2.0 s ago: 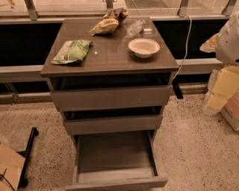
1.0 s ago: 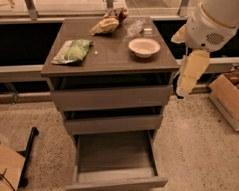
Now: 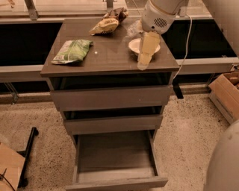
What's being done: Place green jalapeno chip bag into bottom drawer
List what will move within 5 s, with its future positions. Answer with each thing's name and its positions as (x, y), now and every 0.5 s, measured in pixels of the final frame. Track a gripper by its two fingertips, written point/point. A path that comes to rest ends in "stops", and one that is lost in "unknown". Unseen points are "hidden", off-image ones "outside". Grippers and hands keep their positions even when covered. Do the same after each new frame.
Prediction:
green jalapeno chip bag: (72, 52) (72, 52) (72, 52) (72, 52) (72, 52) (72, 52) (72, 52) (71, 52) (68, 53) (66, 52) (64, 51)
robot gripper: (142, 68)/(137, 28) (137, 66)/(134, 28) (124, 63)/(128, 29) (111, 58)/(121, 26) (97, 55)/(109, 26) (87, 56)/(97, 29) (76, 57)/(84, 32) (70, 59)/(77, 37) (65, 60)/(73, 41) (66, 56)/(70, 44) (66, 51)/(67, 46)

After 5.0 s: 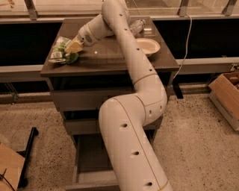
green jalapeno chip bag: (64, 51) (72, 46) (82, 36) (84, 37) (83, 38) (82, 47) (88, 53) (95, 72) (100, 98) (104, 132) (109, 153)
robot gripper: (66, 51)/(67, 46) (73, 43)/(73, 39) (83, 33)/(83, 28) (86, 34)/(86, 29) (84, 34)/(83, 29) (84, 42)/(83, 38) (90, 48)/(90, 43) (97, 68)/(97, 63) (103, 95)/(103, 90) (107, 128)/(108, 124) (112, 149)/(113, 145)

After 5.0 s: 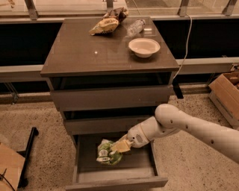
green jalapeno chip bag: (109, 153) (111, 152) (117, 150) (124, 150) (128, 151) (132, 153) (135, 154) (132, 155) (131, 155) (130, 155) (126, 162)
robot gripper: (112, 149)/(113, 145) (113, 149)/(114, 145) (119, 147)/(120, 144) (126, 148)/(127, 144) (131, 149)/(132, 146) (135, 150)/(136, 148) (137, 151)/(138, 149) (135, 152)/(136, 150) (134, 153)/(135, 151) (133, 153)/(134, 151) (131, 154)/(133, 152)

